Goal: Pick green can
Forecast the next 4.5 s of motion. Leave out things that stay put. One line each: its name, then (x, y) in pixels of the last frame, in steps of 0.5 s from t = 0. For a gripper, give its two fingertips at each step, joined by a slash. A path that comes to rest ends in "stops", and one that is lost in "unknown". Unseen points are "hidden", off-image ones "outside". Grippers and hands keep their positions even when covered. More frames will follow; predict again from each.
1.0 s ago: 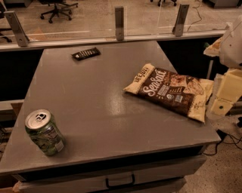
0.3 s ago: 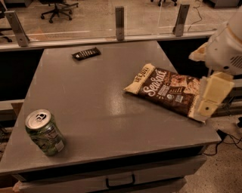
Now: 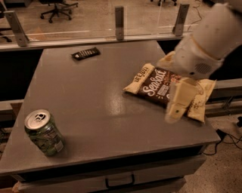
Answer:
green soda can: (45, 132) (45, 132) (45, 132) (45, 132) (45, 132) (45, 132) (45, 132) (43, 131) (42, 129) (47, 116)
robot gripper: (157, 64)/(170, 120) (133, 70)/(149, 126) (121, 73)/(138, 129) (116, 75)/(132, 131) (100, 80)/(115, 136) (79, 87)/(93, 142) (57, 93)/(70, 148) (49, 105)/(55, 145) (41, 117)/(40, 141) (46, 105)/(44, 128)

